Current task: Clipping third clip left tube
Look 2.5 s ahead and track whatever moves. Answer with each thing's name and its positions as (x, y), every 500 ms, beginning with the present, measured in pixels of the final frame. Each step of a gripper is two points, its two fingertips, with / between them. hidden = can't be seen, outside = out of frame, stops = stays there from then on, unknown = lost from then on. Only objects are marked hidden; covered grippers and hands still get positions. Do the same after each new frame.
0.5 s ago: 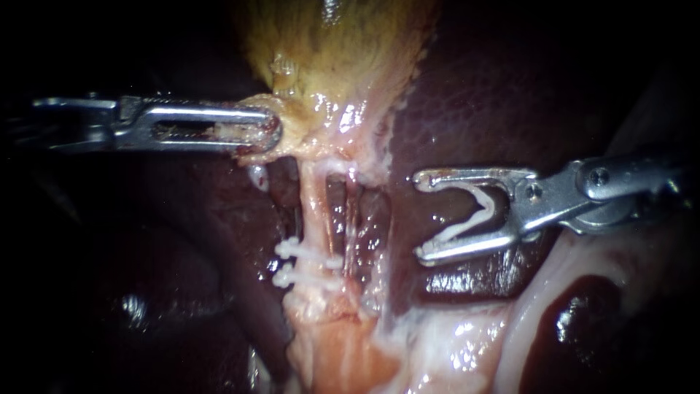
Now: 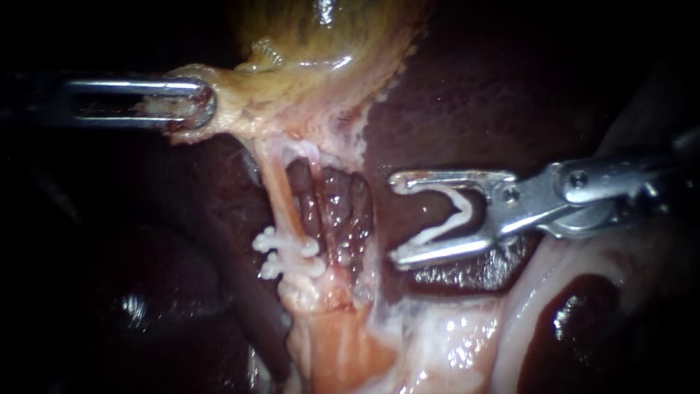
white surgical clip: (436, 217) (341, 210) (320, 200) (257, 212) (262, 208) (262, 210)
right gripper: (390, 182)/(392, 262) (300, 178)/(293, 248) (288, 171)/(275, 235) (213, 184)/(206, 250) (216, 183)/(209, 240) (219, 201)/(219, 221)

